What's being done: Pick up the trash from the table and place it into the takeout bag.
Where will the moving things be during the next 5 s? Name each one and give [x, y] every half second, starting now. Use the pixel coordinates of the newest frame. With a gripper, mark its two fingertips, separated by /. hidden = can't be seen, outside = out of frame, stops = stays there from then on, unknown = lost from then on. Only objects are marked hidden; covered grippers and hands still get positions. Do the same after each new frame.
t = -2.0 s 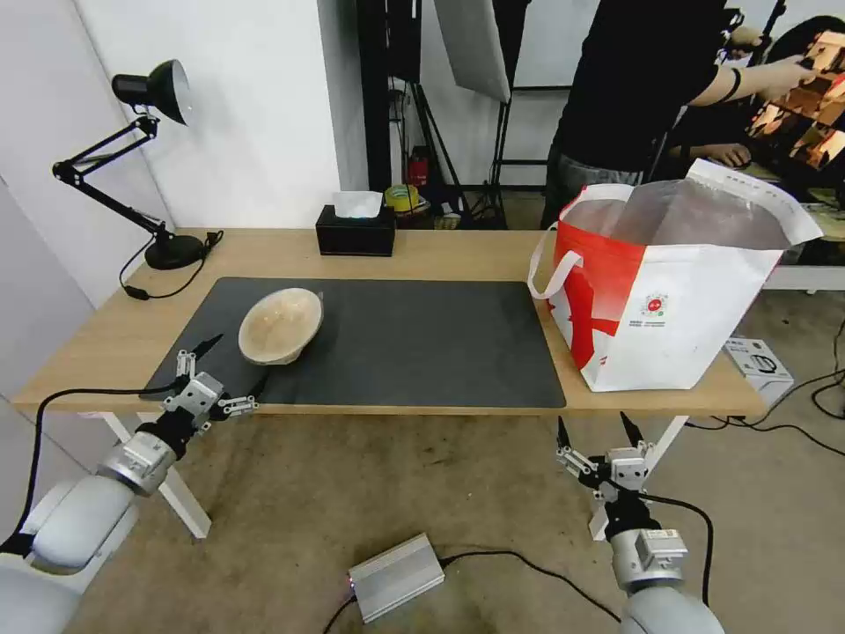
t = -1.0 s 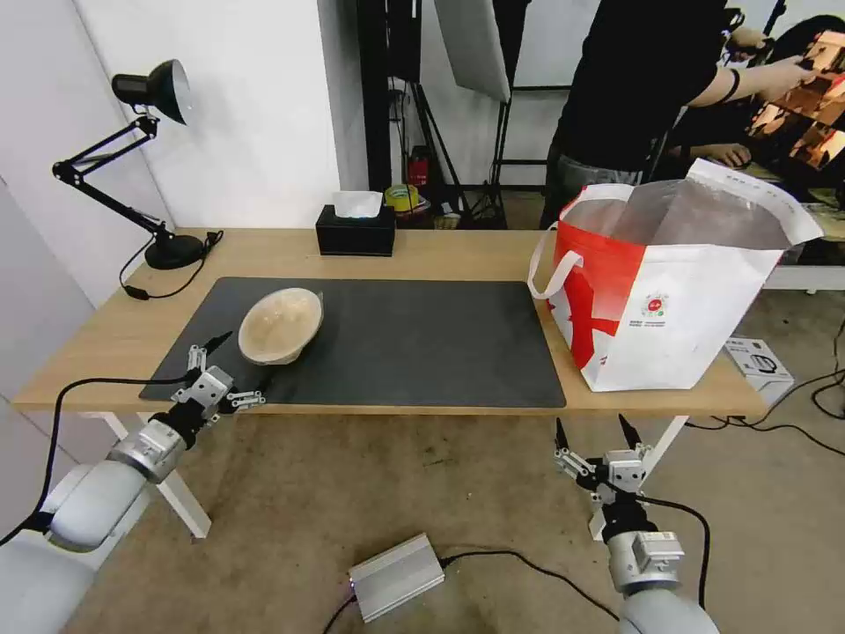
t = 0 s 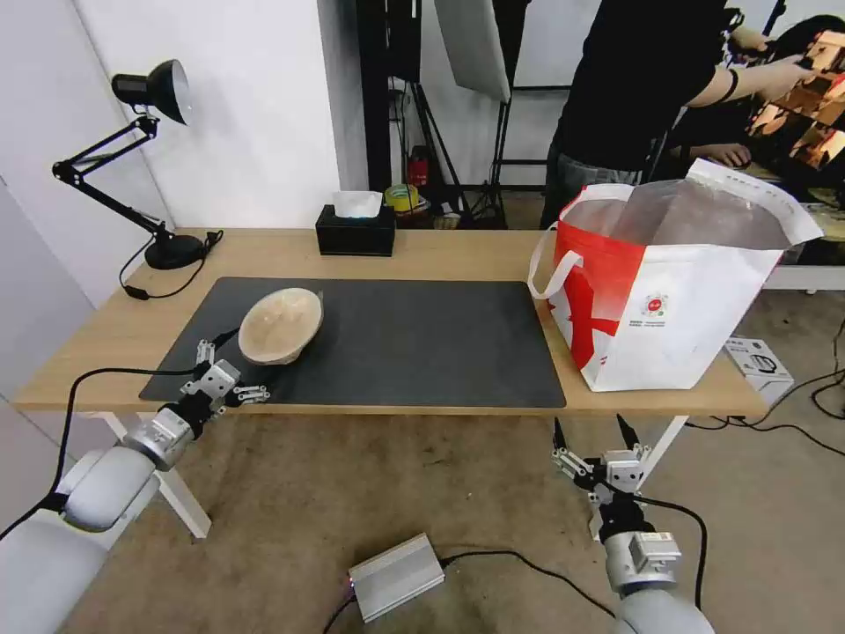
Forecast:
beige paper bowl: [281, 326] [281, 326] [281, 326] [281, 326] [281, 326] [276, 322] [265, 317] [267, 314] [276, 307] [290, 272] [325, 232]
robot's left gripper: [235, 330]/[280, 367] [242, 331]/[285, 368] [244, 331]/[286, 368] [243, 328]/[284, 365] [250, 325]/[290, 361] [266, 332]/[285, 349] [274, 336]/[285, 346] [279, 340]/[280, 340] [284, 328]/[284, 329] [290, 299]/[290, 299] [328, 253]/[329, 253]

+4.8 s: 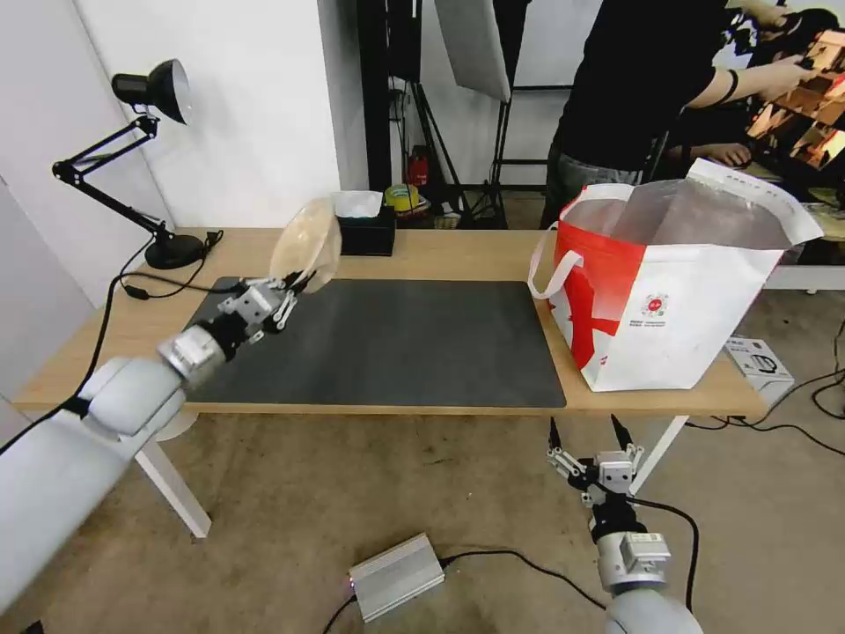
beige paper bowl: [306, 247] [354, 210] [416, 183] [480, 171] [532, 162] [564, 162] [588, 156] [621, 156] [633, 174] [640, 178] [644, 177]
robot's left gripper: [311, 271]/[312, 272] [357, 237]/[357, 237] [415, 213]/[415, 213] [475, 200]/[475, 201] [527, 195]/[527, 195] [560, 194]/[560, 194] [583, 185]/[583, 185] [618, 188]/[618, 189] [623, 207]/[623, 208] [630, 212]/[630, 213] [635, 210]/[635, 211]

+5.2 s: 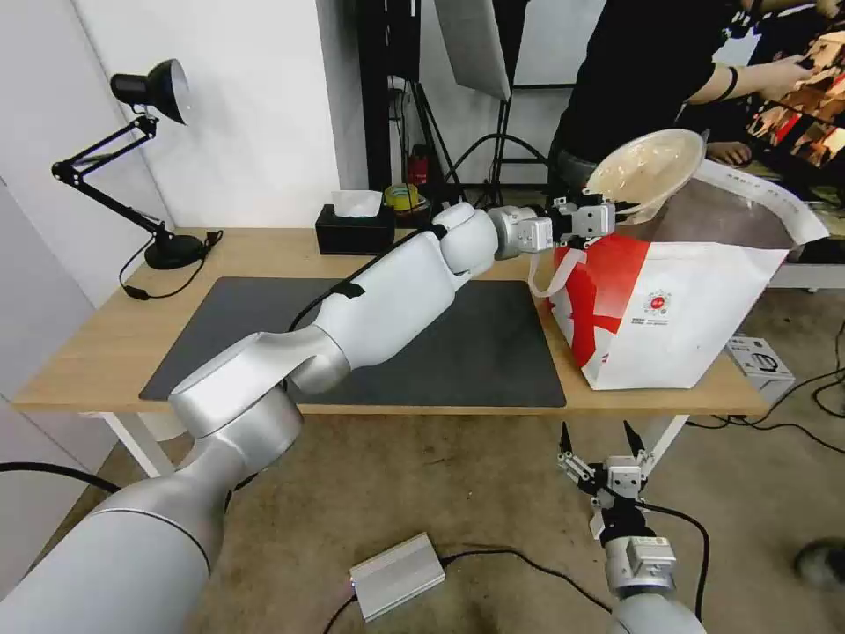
beige paper bowl: [646, 176] [643, 196] [640, 216] hidden hidden hidden hidden hidden hidden hidden hidden
robot's left gripper: [636, 208]/[636, 209] [642, 190]/[641, 227] [647, 170]/[643, 239] [666, 158]/[666, 232] [676, 140]/[680, 217] [651, 90]/[659, 172] [512, 34]/[540, 111] [306, 85]/[363, 138] [222, 168]/[290, 206] [183, 285]/[255, 306] [188, 351]/[262, 362]

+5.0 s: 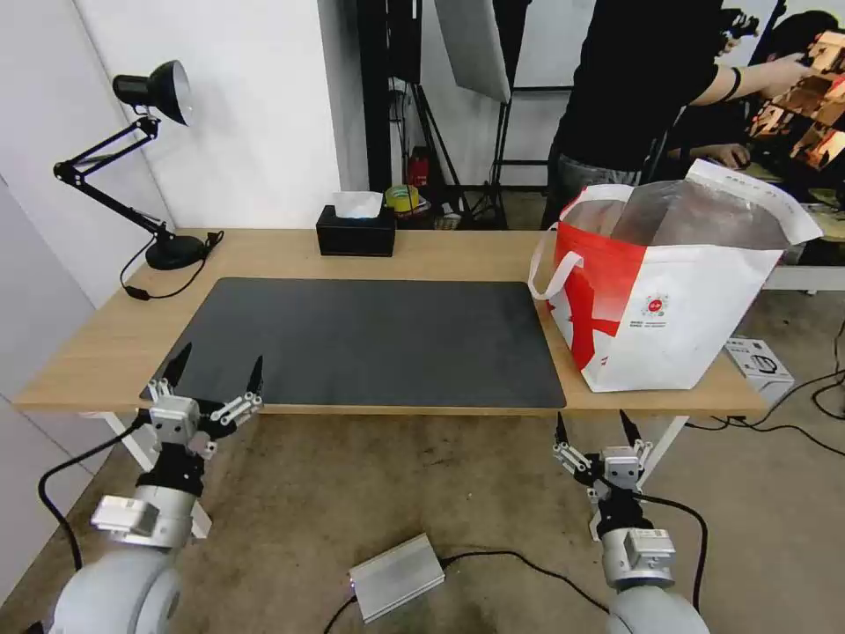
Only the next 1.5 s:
robot's left gripper: [188, 351]/[262, 362] [199, 388]/[274, 395] [219, 416]/[291, 421] [216, 421]/[289, 427]

